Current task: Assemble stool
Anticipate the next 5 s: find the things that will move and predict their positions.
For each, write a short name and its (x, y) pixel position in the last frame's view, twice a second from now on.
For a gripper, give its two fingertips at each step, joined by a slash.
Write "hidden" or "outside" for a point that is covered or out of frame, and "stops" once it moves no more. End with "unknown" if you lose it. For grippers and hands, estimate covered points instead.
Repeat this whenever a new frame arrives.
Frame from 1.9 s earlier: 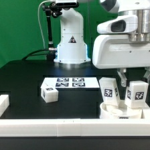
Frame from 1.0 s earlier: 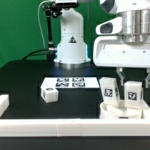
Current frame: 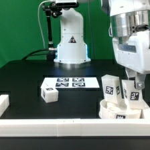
white stool leg: (133, 96) (131, 96) (129, 96) stops
gripper: (135, 85)/(139, 88) (137, 84)/(138, 89) (140, 74)/(143, 79) (139, 75)/outside (135, 74)/outside (132, 75)/outside (130, 78)/outside (130, 80)/outside (131, 82)/(141, 77) (130, 85)/(135, 79) (129, 88)/(135, 82)

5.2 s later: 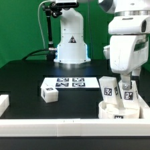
white stool leg: (129, 96) (128, 96) (129, 96) (133, 96) (134, 96) (135, 97) (137, 97) (138, 97) (136, 96) (135, 96) (135, 96)
white stool leg: (110, 92) (109, 92) (109, 92) (111, 92) (111, 92) (111, 92) (111, 92) (113, 91) stops
gripper: (129, 89)/(135, 83) (129, 88)/(133, 85) (127, 87)/(135, 85) (129, 87)/(142, 86) (128, 86)/(142, 87) (131, 86)/(144, 87) (133, 85)/(143, 87) (137, 85)/(142, 88) (139, 85)/(139, 88) (141, 83)/(139, 89) (117, 76)/(121, 81)

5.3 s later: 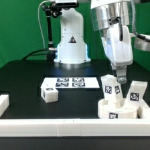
gripper: (118, 77)/(122, 82) (99, 74)/(113, 77) (90, 74)/(106, 77) (74, 79)/(101, 81) (71, 81)/(98, 80) (60, 84)/(85, 83) (43, 87)/(67, 86) (38, 90)/(62, 89) (37, 90)/(60, 90) (39, 89)/(63, 88) (38, 89)/(60, 89)

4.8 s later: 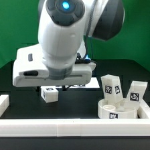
white stool leg: (49, 92) (49, 92) (49, 92) (50, 92) (51, 89) (51, 77) (52, 75) (55, 74) (61, 75) (68, 75) (72, 75)
gripper: (39, 90)/(61, 89) (38, 90)/(61, 90) (38, 93)/(60, 93) (39, 96)/(60, 95) (45, 96)/(56, 95) (44, 79)/(56, 79) (45, 75)/(57, 74) (55, 74)/(68, 73) (55, 76)/(68, 75) (67, 72)/(81, 72) (57, 69)/(72, 71)

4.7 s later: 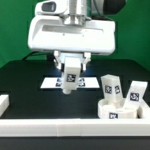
white stool leg: (71, 75) (73, 75) (91, 77) (103, 80) (115, 82) (112, 89) (113, 91) (112, 92) (115, 91) stops
gripper: (65, 72)/(79, 72) (67, 70)/(81, 71) (84, 72)/(99, 73) (103, 77)/(117, 76) (108, 78)/(122, 77) (106, 84)/(120, 84) (106, 87)/(120, 87) (105, 88)/(119, 87) (99, 88)/(124, 87) (101, 81)/(128, 80) (101, 76)/(128, 74)

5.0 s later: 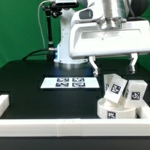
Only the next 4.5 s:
white stool leg: (135, 95) (135, 95) (135, 95) (134, 95) (133, 96) (128, 97) (127, 98) (124, 98) (123, 98) (122, 98)
white stool leg: (113, 90) (113, 90) (113, 90) (113, 90) (113, 90) (112, 90) (112, 90) (110, 90) stops
white stool leg: (115, 91) (115, 91) (115, 91) (115, 91) (114, 91) (109, 92) (108, 92) (106, 92) (105, 92) (104, 92)
round white stool seat: (117, 109) (117, 109) (117, 109) (117, 109) (116, 109) (112, 110) (112, 110) (110, 110) (109, 110) (108, 110)
gripper: (101, 76)/(128, 74) (102, 77)/(129, 75) (105, 78)/(132, 74) (105, 79)/(131, 75) (101, 84)/(125, 80) (99, 85)/(124, 81) (97, 83)/(122, 80) (92, 84)/(118, 80) (95, 84)/(120, 80) (97, 86)/(121, 82)

